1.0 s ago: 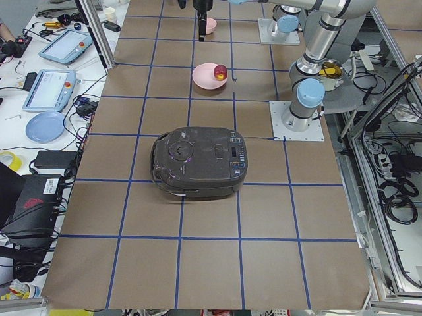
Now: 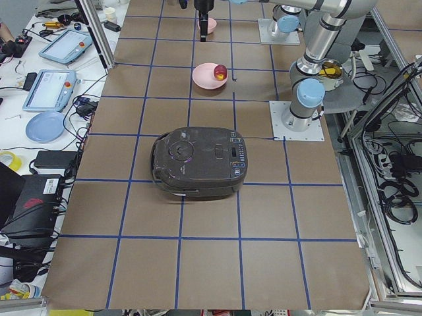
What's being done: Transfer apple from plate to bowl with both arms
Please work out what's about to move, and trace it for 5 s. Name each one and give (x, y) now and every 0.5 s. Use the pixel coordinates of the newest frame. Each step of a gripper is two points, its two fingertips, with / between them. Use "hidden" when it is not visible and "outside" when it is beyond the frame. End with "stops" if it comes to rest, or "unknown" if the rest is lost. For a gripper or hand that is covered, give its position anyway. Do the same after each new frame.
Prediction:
red apple: (220, 72) (220, 72) (220, 72) (220, 72) (220, 72) (220, 72) (220, 72) (217, 69) (207, 60) (198, 51) (197, 51)
right gripper: (203, 42)/(203, 39) (203, 42)/(203, 39) (203, 43)/(203, 39) (208, 50)/(208, 46) (213, 57)/(213, 53) (217, 67)/(217, 62) (219, 72)/(219, 67) (217, 73)/(217, 67) (208, 64)/(208, 59) (199, 55)/(199, 50) (199, 55)/(199, 51)
left gripper: outside outside outside outside outside outside outside (205, 19)/(205, 16) (206, 22)/(206, 19) (207, 25)/(207, 23) (209, 34)/(209, 31)

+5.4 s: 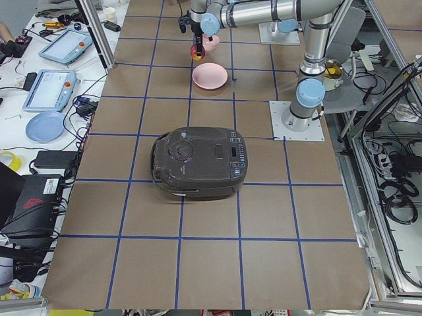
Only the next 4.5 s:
red apple: (197, 52) (199, 51) (202, 48) (204, 45) (206, 42) (207, 41) (207, 44) stops
right gripper: (199, 56)/(199, 51) (202, 55)/(200, 50) (206, 52)/(201, 48) (209, 48)/(203, 45) (211, 43)/(204, 42) (213, 41)/(205, 40) (214, 43)/(205, 41) (213, 39)/(207, 36) (212, 33)/(210, 30) (212, 30)/(212, 26)

